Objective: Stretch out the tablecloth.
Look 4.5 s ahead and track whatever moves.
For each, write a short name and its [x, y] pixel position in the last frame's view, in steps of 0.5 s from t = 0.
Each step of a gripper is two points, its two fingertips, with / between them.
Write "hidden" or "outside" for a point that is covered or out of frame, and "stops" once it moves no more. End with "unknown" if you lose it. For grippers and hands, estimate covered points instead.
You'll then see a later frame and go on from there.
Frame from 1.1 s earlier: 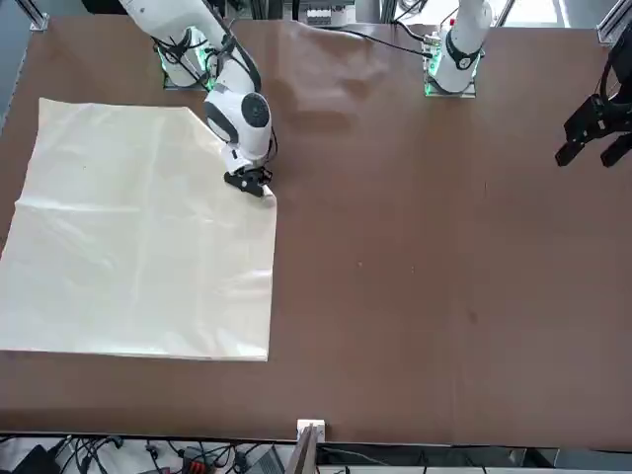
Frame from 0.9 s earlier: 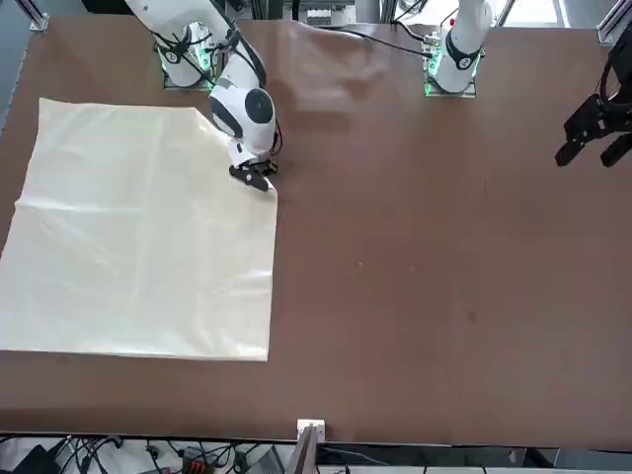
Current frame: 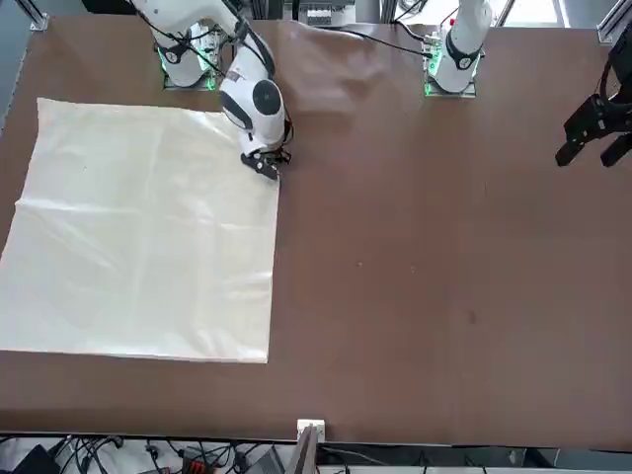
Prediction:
left gripper: [276, 163]/[280, 164] [279, 161]/[286, 164] [276, 161]/[294, 170] [276, 172]/[298, 180] [261, 175]/[287, 179] [222, 177]/[253, 179] [177, 181]/[213, 180] [125, 181]/[167, 177] [63, 178]/[109, 176] [50, 178]/[96, 178]

